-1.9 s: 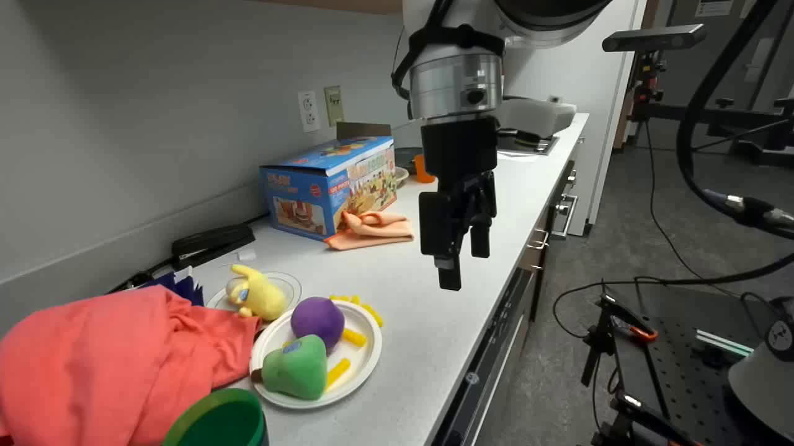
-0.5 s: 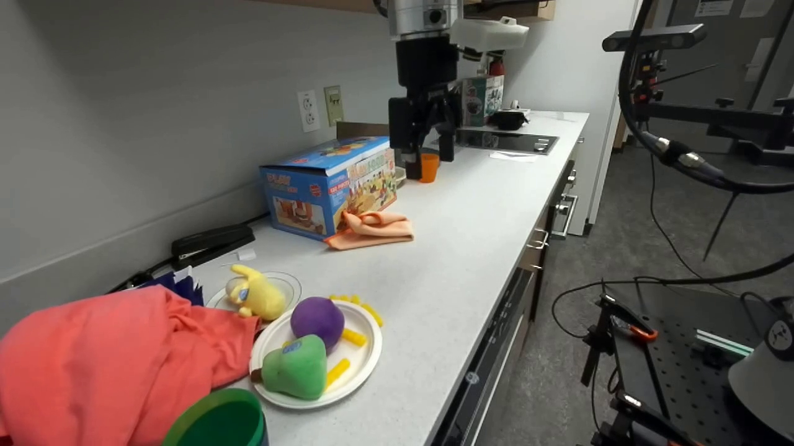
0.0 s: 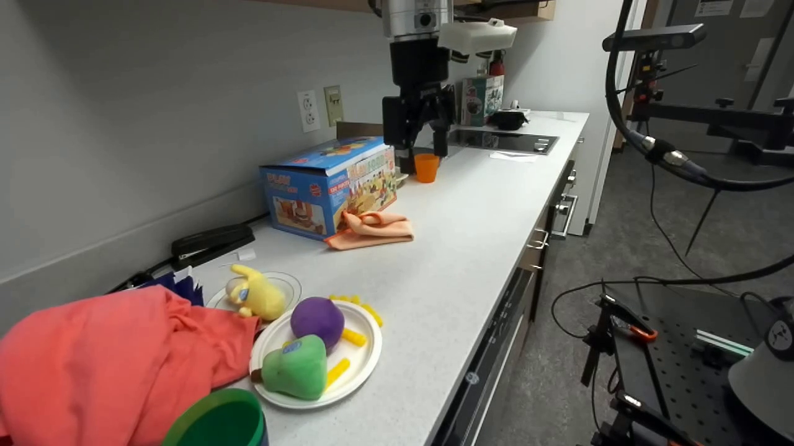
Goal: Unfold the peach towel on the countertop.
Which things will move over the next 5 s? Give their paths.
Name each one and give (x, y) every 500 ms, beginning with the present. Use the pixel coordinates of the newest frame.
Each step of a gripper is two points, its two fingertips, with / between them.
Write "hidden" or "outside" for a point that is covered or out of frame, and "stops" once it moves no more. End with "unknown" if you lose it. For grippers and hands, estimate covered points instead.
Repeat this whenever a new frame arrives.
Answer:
gripper: (440, 154)/(410, 171) (440, 160)/(411, 177) (420, 158)/(395, 172) (400, 162)/(375, 176) (407, 169)/(383, 183) (408, 186)/(387, 201) (391, 195)/(371, 211) (385, 199)/(365, 214) (394, 219)/(373, 233) (405, 218)/(384, 231) (425, 207)/(407, 222)

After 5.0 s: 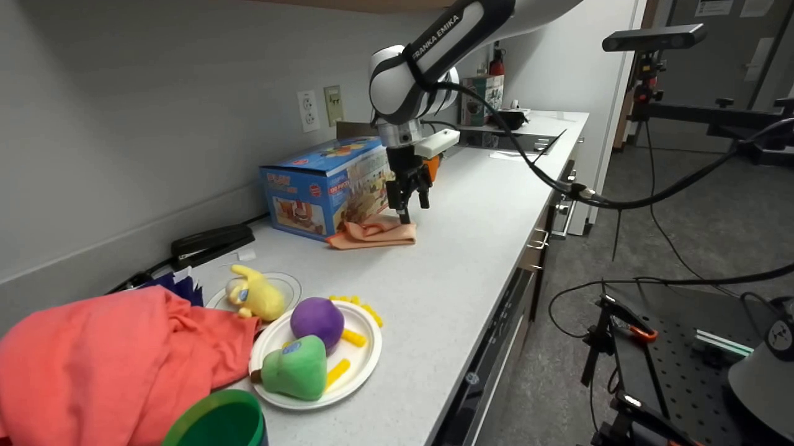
peach towel: (372, 232) (372, 232) (372, 232) (373, 233) (381, 238) (394, 243) (409, 247) (424, 251) stops
gripper: (425, 207)/(407, 222) (405, 198)/(389, 214) (388, 215)/(372, 233) (394, 223)/(377, 240) (399, 233)/(382, 251) (425, 238)/(409, 257) (454, 236)/(440, 256) (450, 203)/(437, 225) (444, 208)/(430, 232) (437, 221)/(423, 247) (438, 209)/(422, 236)

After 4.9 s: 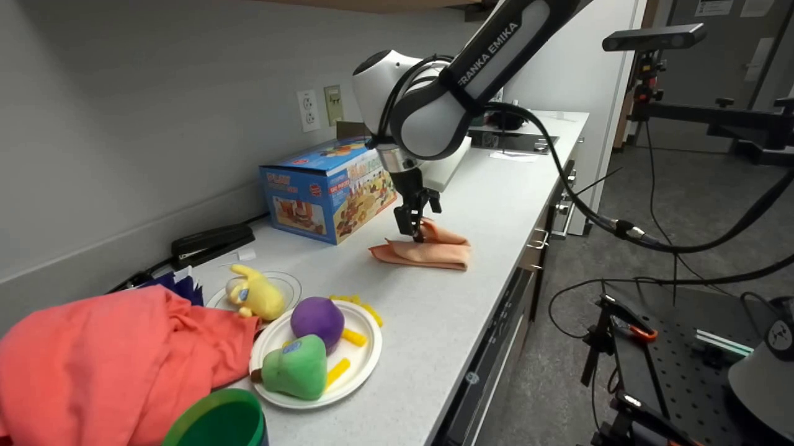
gripper: (436, 212)/(420, 239) (458, 194)/(440, 221) (477, 175)/(460, 203) (446, 176)/(433, 203) (424, 204)/(417, 228) (420, 204)/(414, 229) (407, 216)/(403, 242) (406, 237)/(405, 253) (407, 246)/(407, 247) (404, 242)/(404, 242) (427, 218)/(427, 219)

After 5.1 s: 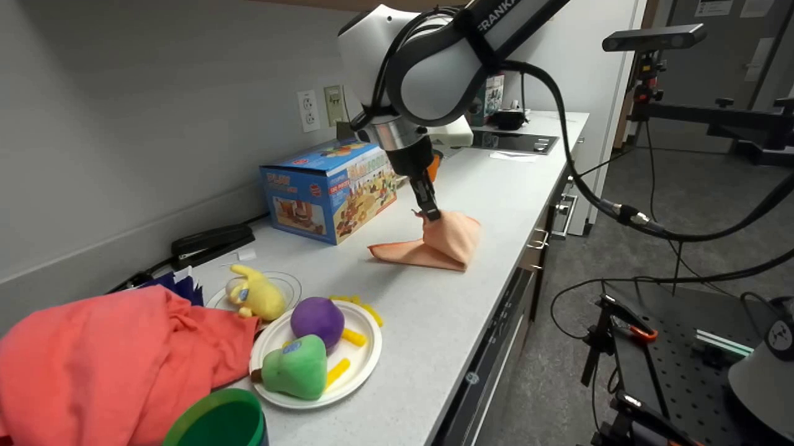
peach towel: (438, 242) (450, 243) (463, 250) (467, 252) (471, 254) (471, 254) (470, 253) (464, 251) (458, 249) (447, 245) (438, 242)
gripper: (433, 215)/(433, 216) (485, 215)/(485, 215) (518, 221)/(520, 227) (502, 207)/(505, 228) (462, 206)/(455, 226) (464, 234)/(448, 250) (463, 246)/(443, 257) (447, 238)/(428, 250) (431, 236)/(414, 250) (422, 232)/(407, 247) (410, 235)/(400, 252)

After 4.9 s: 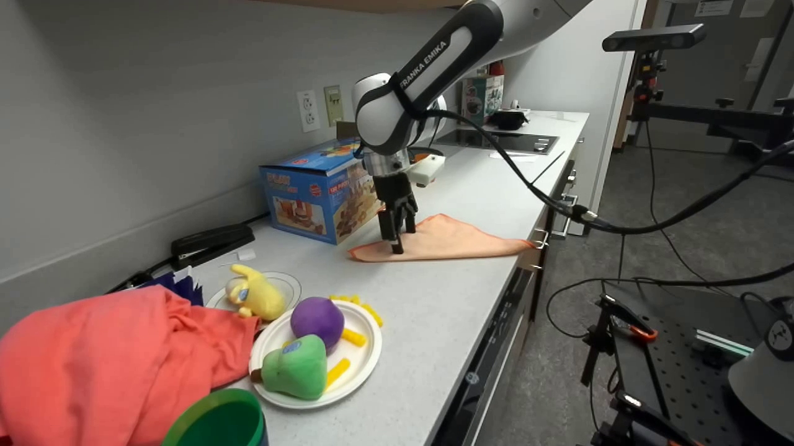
gripper: (412, 235)/(400, 252) (404, 235)/(398, 254) (399, 233)/(397, 254) (399, 227)/(398, 248) (409, 208)/(408, 228) (410, 209)/(410, 229) (408, 201)/(407, 221) (420, 187)/(415, 203) (432, 196)/(424, 207) (426, 208)/(421, 216) (426, 208)/(421, 214)

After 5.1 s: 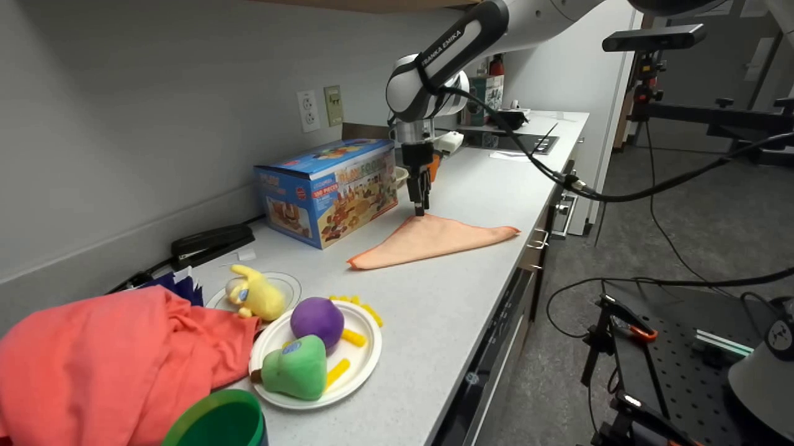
gripper: (426, 208)/(421, 215) (425, 209)/(422, 214) (424, 212)/(424, 212) (422, 210)/(422, 210) (415, 199)/(415, 200) (426, 194)/(420, 202) (434, 198)/(425, 209) (432, 209)/(426, 218) stops

